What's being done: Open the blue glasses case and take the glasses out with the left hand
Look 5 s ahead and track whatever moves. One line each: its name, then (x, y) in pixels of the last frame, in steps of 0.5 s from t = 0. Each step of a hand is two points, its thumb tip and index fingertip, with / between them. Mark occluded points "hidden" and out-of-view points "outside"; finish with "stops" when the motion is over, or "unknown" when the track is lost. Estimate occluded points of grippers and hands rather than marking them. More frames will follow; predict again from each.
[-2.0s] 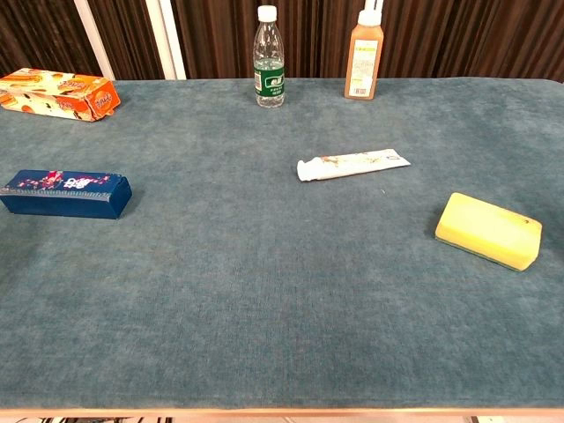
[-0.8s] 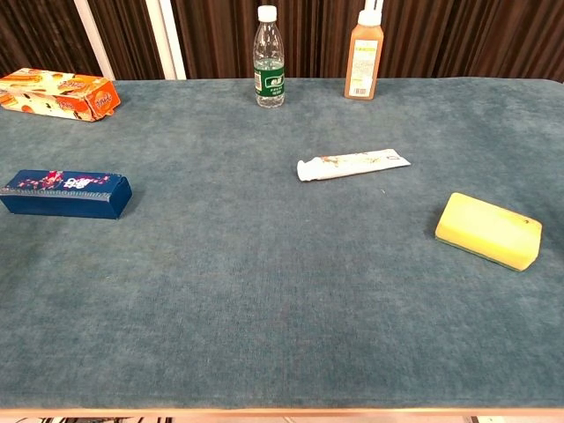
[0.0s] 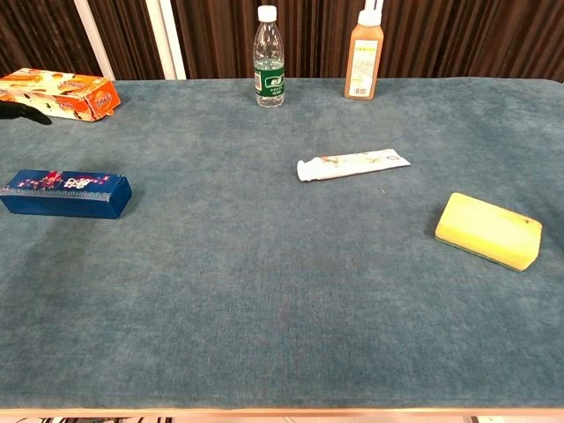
blue glasses case: (66, 194) (66, 194) (67, 191) (78, 200) (92, 206) (97, 204) (90, 205) stops
left robot hand: (0, 176)/(51, 123) (8, 195)/(59, 156) (0, 220)/(44, 172) (0, 242)/(58, 185) (25, 260)/(97, 213) (55, 256)/(123, 207) (77, 249)/(139, 201) (62, 244)/(125, 180) (33, 206)/(92, 120) (45, 195)/(98, 127) (46, 201)/(99, 139)

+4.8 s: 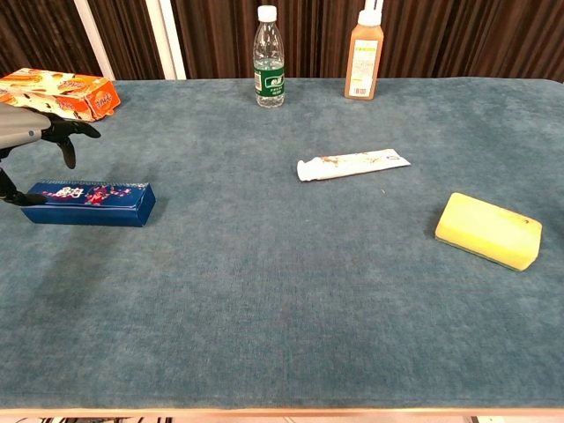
blue glasses case: (88, 204) (88, 204) (88, 204) (89, 204) (90, 203) (91, 202) (92, 200) (94, 199) (96, 195) (100, 188) (103, 188)
left robot hand: (47, 200)/(100, 136) (46, 202)/(98, 145) (48, 207)/(98, 151) (48, 204)/(98, 150) (49, 202)/(98, 151) (52, 201)/(99, 152) (57, 197)/(101, 151) (64, 188)/(103, 145) (80, 173)/(114, 131) (91, 165)/(120, 112) (61, 177)/(100, 112)

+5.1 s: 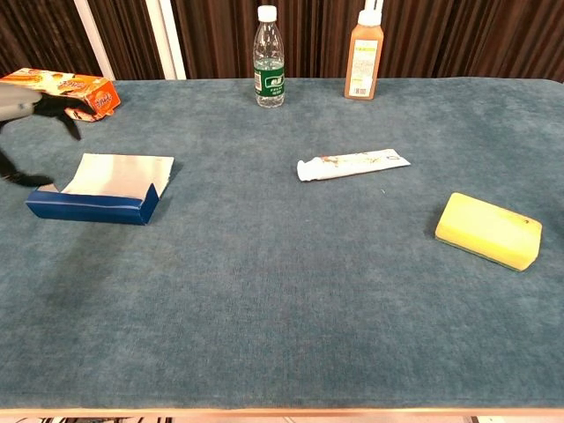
blue glasses case: (103, 189) (104, 190) (104, 190) (96, 203) (93, 222) (93, 238) (93, 242) (93, 242) (88, 246) (79, 259) (70, 273)
wire-frame glasses: hidden hidden hidden hidden hidden (126, 233) (126, 233) (126, 233) (123, 233) (109, 234) (88, 243)
left robot hand: (53, 181)/(95, 113) (33, 217)/(86, 151) (24, 232)/(79, 167) (21, 254)/(86, 187) (38, 276)/(113, 205) (69, 285)/(149, 211) (106, 256)/(179, 186) (138, 226)/(201, 166) (120, 228)/(184, 172) (77, 233)/(143, 178) (34, 248)/(107, 189)

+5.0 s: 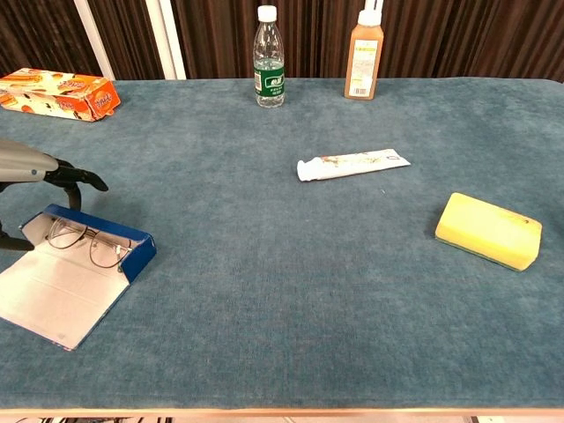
blue glasses case: (70, 273) (67, 292) (63, 295) (63, 295) (63, 295) (63, 295) (63, 295) (63, 295) (63, 294) (62, 285) (60, 266)
wire-frame glasses: (88, 243) (78, 258) (71, 261) (71, 261) (71, 261) (71, 261) (71, 261) (71, 261) (72, 259) (71, 250) (68, 234)
left robot hand: (34, 248)/(107, 189) (9, 265)/(91, 204) (0, 263)/(77, 198) (48, 233)/(102, 160) (70, 222)/(104, 173) (60, 235)/(89, 197) (64, 251)/(84, 223) (70, 250)/(86, 231) (73, 247)/(84, 234) (72, 237)/(82, 225) (70, 221)/(79, 210)

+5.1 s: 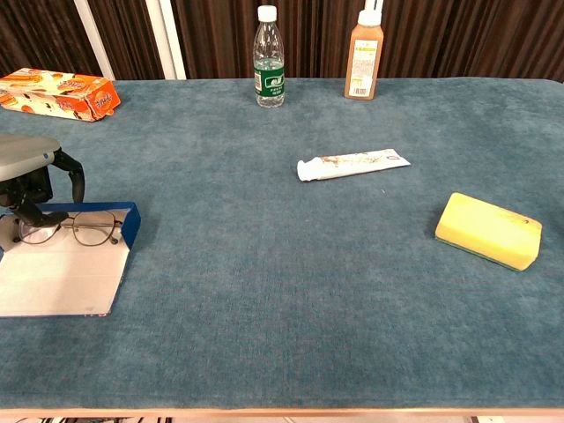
blue glasses case: (60, 260) (65, 222) (64, 215) (62, 218) (60, 219) (60, 217) (67, 219) stops
wire-frame glasses: (67, 228) (70, 193) (70, 185) (66, 191) (39, 252) (36, 261) stops
left robot hand: (69, 215)/(78, 204) (72, 181)/(80, 169) (70, 173)/(78, 162) (69, 174)/(79, 163) (67, 177)/(78, 165) (64, 176)/(74, 159) (55, 196)/(76, 148) (31, 224)/(43, 201) (25, 252)/(32, 236) (30, 255)/(36, 242) (36, 256)/(40, 247)

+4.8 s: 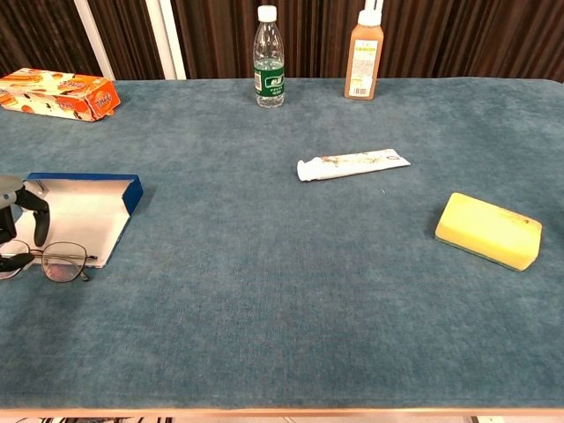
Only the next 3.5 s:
wire-frame glasses: (36, 261) (36, 261) (35, 259) (49, 248) (102, 227) (172, 229) (204, 233) (209, 234)
left robot hand: (34, 256)/(39, 246) (40, 254)/(42, 249) (40, 252)/(42, 247) (51, 239)/(53, 235) (101, 219)/(103, 214) (170, 221)/(173, 217) (183, 237)/(195, 210) (86, 201)/(111, 139)

